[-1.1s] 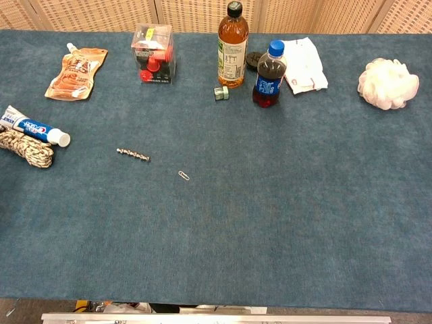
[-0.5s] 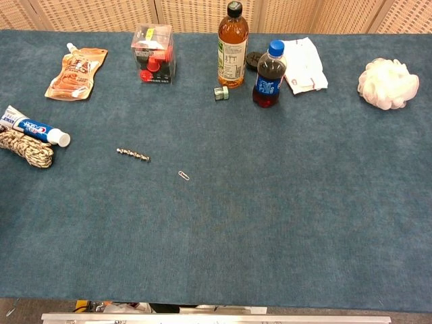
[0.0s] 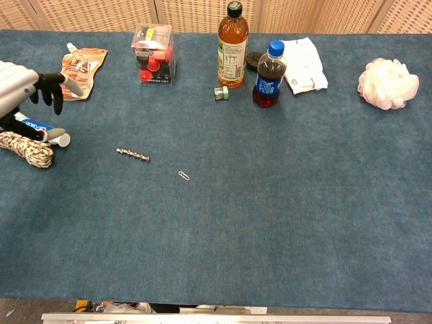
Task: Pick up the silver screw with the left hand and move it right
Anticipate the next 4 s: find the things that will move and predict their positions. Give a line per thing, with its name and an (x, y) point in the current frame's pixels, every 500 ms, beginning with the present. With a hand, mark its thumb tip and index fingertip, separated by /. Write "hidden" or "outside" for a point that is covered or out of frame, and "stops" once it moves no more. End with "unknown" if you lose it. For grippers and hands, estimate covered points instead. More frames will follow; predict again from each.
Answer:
silver screw: (133, 155) (133, 155) (133, 155) (133, 155) (132, 155) (133, 156) (134, 156) (144, 157) (157, 157)
white robot hand: (63, 131)/(82, 94) (108, 146)/(112, 132) (119, 152)/(124, 138) (121, 155)/(125, 144) (124, 156)/(125, 149) (124, 156)/(125, 149) (126, 155)/(127, 148) (139, 156)/(139, 149) (153, 156)/(153, 148)

